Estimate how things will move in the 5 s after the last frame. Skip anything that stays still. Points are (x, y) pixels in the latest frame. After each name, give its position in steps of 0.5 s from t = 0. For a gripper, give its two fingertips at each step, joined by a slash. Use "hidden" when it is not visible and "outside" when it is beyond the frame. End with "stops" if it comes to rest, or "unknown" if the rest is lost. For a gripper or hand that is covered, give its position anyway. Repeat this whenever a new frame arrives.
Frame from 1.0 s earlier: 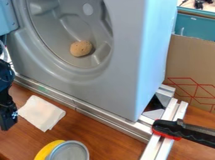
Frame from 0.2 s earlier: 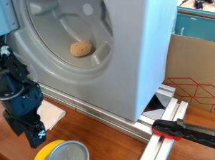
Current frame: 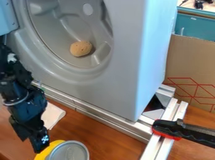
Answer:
yellow banana: (48, 151) (48, 151) (46, 151) (40, 151) (26, 138) (9, 118) (1, 102) hidden (1, 139) stops
black robot gripper: (38, 152)/(23, 141) (46, 159)/(34, 148) (45, 159)/(35, 151) (42, 159)/(31, 150) (28, 148)/(18, 137) (14, 133)/(3, 121) outside outside (0, 137)/(0, 138) (3, 137)/(0, 139) (5, 136)/(0, 139)

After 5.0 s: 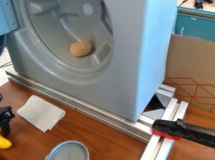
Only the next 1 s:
black robot gripper: (5, 136)/(0, 139) (3, 123)/(0, 124) (26, 115)/(0, 115)

